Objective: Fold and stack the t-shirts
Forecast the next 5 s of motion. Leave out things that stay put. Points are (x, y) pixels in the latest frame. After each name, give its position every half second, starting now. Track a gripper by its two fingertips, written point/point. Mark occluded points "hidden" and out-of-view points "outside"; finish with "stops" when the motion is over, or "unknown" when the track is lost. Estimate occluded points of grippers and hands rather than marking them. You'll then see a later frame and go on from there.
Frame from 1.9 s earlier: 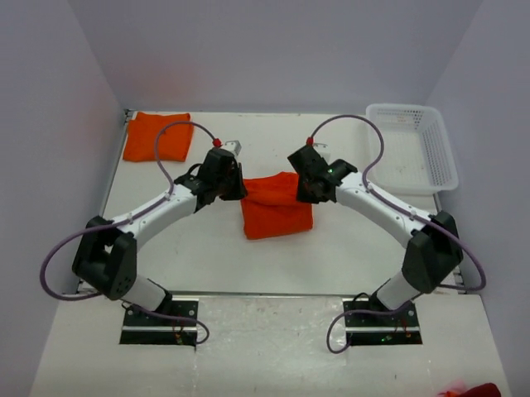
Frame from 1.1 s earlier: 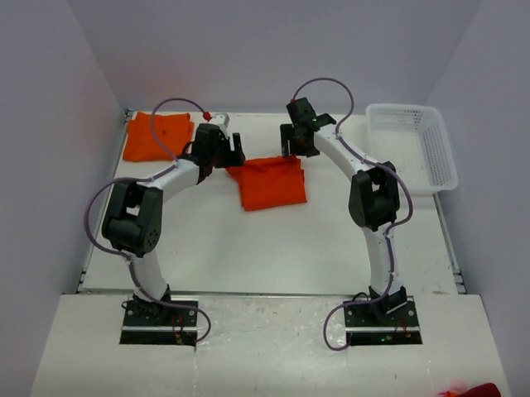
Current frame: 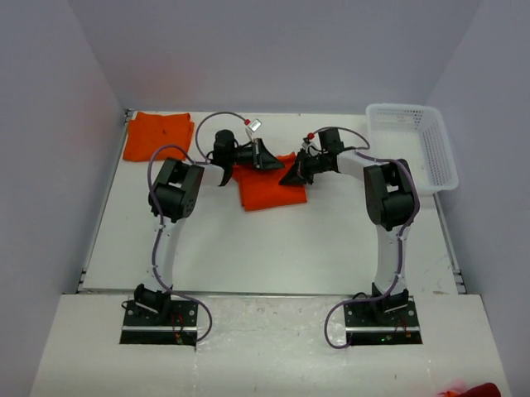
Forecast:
orange t-shirt: (272, 183) (272, 181) (272, 183) (272, 184) (273, 185) (274, 185) (270, 189) (264, 199) stops
robot's left gripper: (284, 167)/(284, 167) (288, 164)/(288, 164) (284, 149)/(284, 149) (277, 137)/(277, 137) (275, 165)/(275, 165) (284, 180)/(284, 180) (270, 196)/(270, 196) (261, 204)/(261, 204) (247, 175)/(263, 177) (219, 183)/(240, 183) (213, 188)/(234, 188)
robot's right gripper: (280, 183)/(280, 183) (282, 193)/(282, 193) (283, 198)/(283, 198) (281, 196)/(281, 196) (274, 157)/(274, 157) (282, 172)/(282, 172) (284, 170)/(284, 170) (287, 177)/(287, 177) (287, 152)/(287, 152) (290, 193)/(291, 193) (299, 209)/(299, 209)

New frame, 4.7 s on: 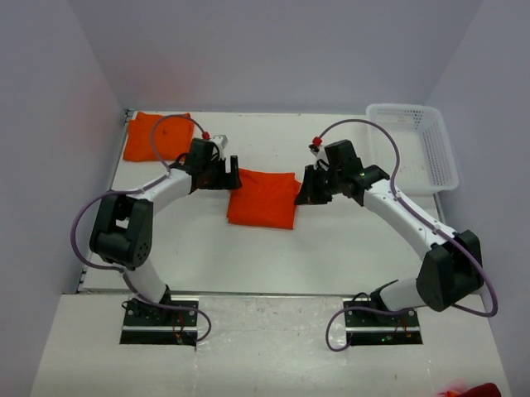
orange t-shirt: (263, 199) (263, 199) (263, 199) (263, 199) (281, 204) (280, 202) (273, 189) (252, 158) (229, 140) (202, 131) (179, 125)
robot's left gripper: (219, 185)/(240, 185) (215, 189)/(234, 188) (223, 192)/(239, 191) (234, 194)/(249, 193) (257, 199)/(260, 199) (264, 199)/(264, 199) (257, 167)/(258, 167) (240, 149)/(240, 149) (217, 123)/(217, 123) (185, 115)/(185, 115) (169, 114)/(169, 114)
robot's right gripper: (295, 202)/(296, 202) (299, 209)/(300, 209) (299, 208)/(300, 208) (300, 208)/(300, 208) (302, 207)/(302, 207) (303, 212)/(303, 212) (303, 212)/(303, 212) (302, 218)/(303, 218) (295, 228)/(296, 228) (295, 231)/(295, 231) (295, 234)/(296, 234)

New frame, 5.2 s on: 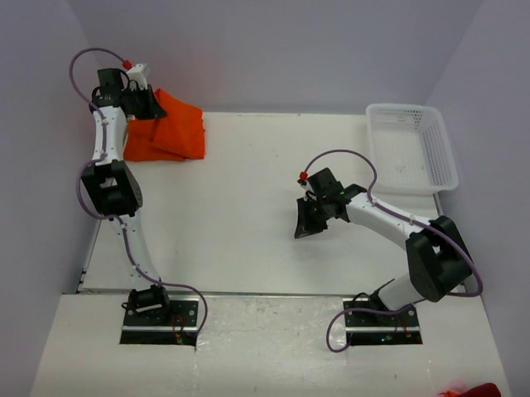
orange t-shirt: (178, 127) (173, 125) (170, 122) (166, 121) (157, 133) stops
robot's left gripper: (166, 114)/(166, 114) (160, 112)/(160, 112) (157, 104)/(157, 104) (154, 107)/(154, 107) (129, 115)/(146, 111) (140, 99)/(162, 97) (178, 145)/(181, 143) (153, 164)/(164, 149) (139, 176)/(146, 161) (148, 173)/(155, 160) (196, 147)/(215, 140)
robot's right gripper: (296, 236)/(296, 236) (296, 237)/(296, 237) (296, 238)/(296, 238) (296, 238)/(296, 238) (296, 241)/(296, 241) (290, 245)/(290, 245) (294, 237)/(294, 237) (301, 244)/(301, 244) (301, 244)/(301, 244) (301, 246)/(301, 246) (305, 229)/(309, 229)

